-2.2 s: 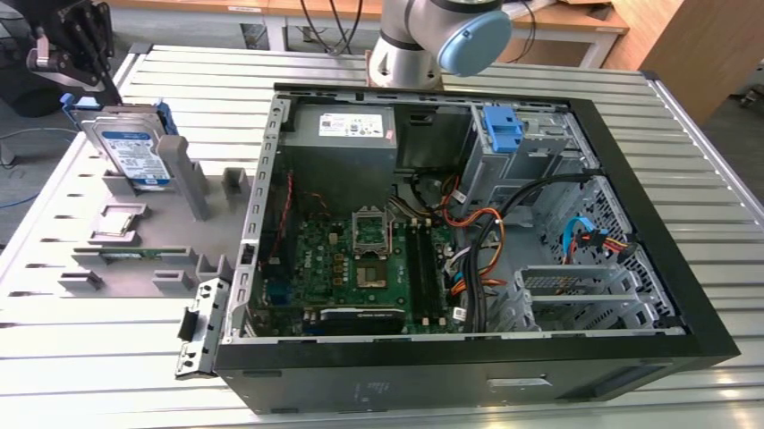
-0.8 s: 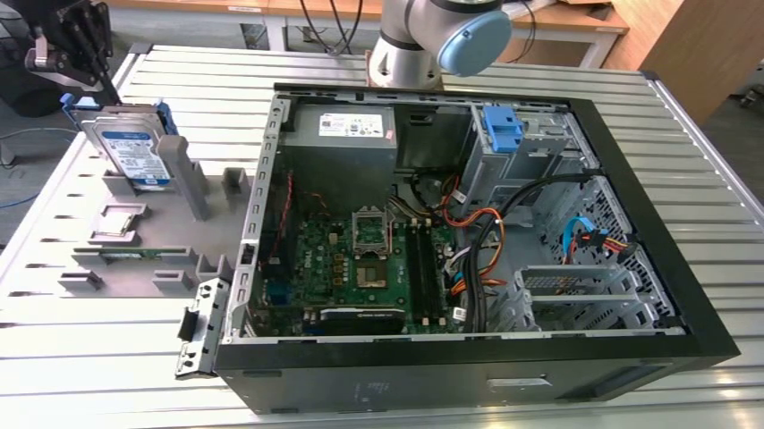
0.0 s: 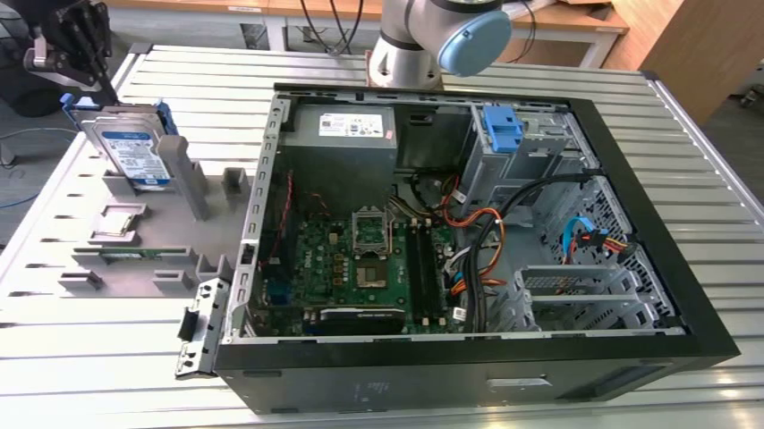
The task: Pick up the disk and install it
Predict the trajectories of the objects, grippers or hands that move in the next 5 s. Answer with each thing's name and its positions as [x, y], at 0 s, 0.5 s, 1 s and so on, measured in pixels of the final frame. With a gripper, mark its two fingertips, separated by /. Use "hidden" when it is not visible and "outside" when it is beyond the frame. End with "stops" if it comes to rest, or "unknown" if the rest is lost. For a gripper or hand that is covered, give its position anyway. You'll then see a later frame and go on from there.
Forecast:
robot gripper: [110, 106]/[116, 101] [104, 109]/[115, 97] [100, 112]/[115, 92] [97, 116]/[115, 87] [98, 116]/[115, 88] [102, 119]/[118, 91] [106, 124]/[121, 95] [108, 128]/[122, 100] [110, 132]/[124, 104] stops

